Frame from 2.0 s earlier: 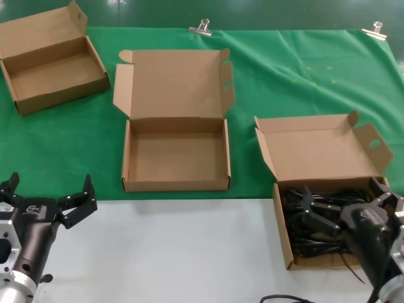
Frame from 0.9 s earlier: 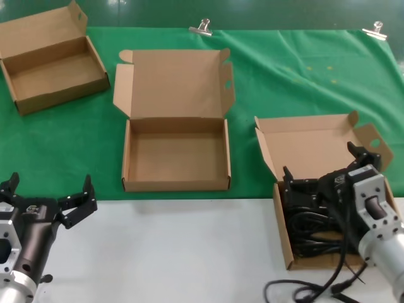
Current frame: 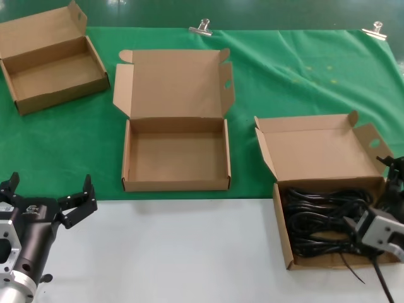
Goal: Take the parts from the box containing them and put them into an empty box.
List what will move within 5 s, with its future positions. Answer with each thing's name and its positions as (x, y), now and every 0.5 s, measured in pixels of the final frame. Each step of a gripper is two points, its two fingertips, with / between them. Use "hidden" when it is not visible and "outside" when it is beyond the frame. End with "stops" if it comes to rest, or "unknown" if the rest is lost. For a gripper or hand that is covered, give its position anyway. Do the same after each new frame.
coiled black power cable: (333, 223) (333, 223) (333, 223) (333, 223) (331, 221) (329, 218) (331, 211) (334, 202) (314, 176) (240, 127) (195, 137)
open cardboard box of cables: (331, 190) (331, 190) (331, 190) (331, 190) (330, 188) (329, 185) (328, 183) stops
robot's right gripper: (347, 213)/(381, 155) (352, 230)/(372, 170) (342, 229)/(357, 171) (338, 230)/(351, 174) (333, 226)/(344, 173) (327, 219)/(334, 178) (327, 211)/(331, 188) (331, 207)/(334, 197) (317, 174)/(320, 166) (234, 122)/(236, 114) (188, 130)/(189, 122)

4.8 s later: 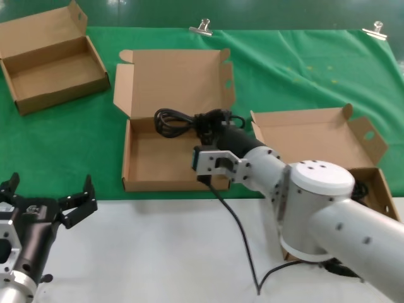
coiled black power cable: (199, 124) (188, 156) (189, 173) (194, 175) stops
open cardboard box: (175, 120) (175, 120) (179, 113) (188, 122) (193, 127) stops
robot's right gripper: (199, 123)/(200, 115) (179, 155)/(180, 147) (192, 178)/(192, 166) (198, 172)/(197, 150) (196, 159)/(199, 115) (201, 148)/(209, 92) (198, 153)/(209, 96) (191, 167)/(216, 112) (201, 172)/(241, 125) (229, 174)/(281, 139) (272, 180)/(332, 160)

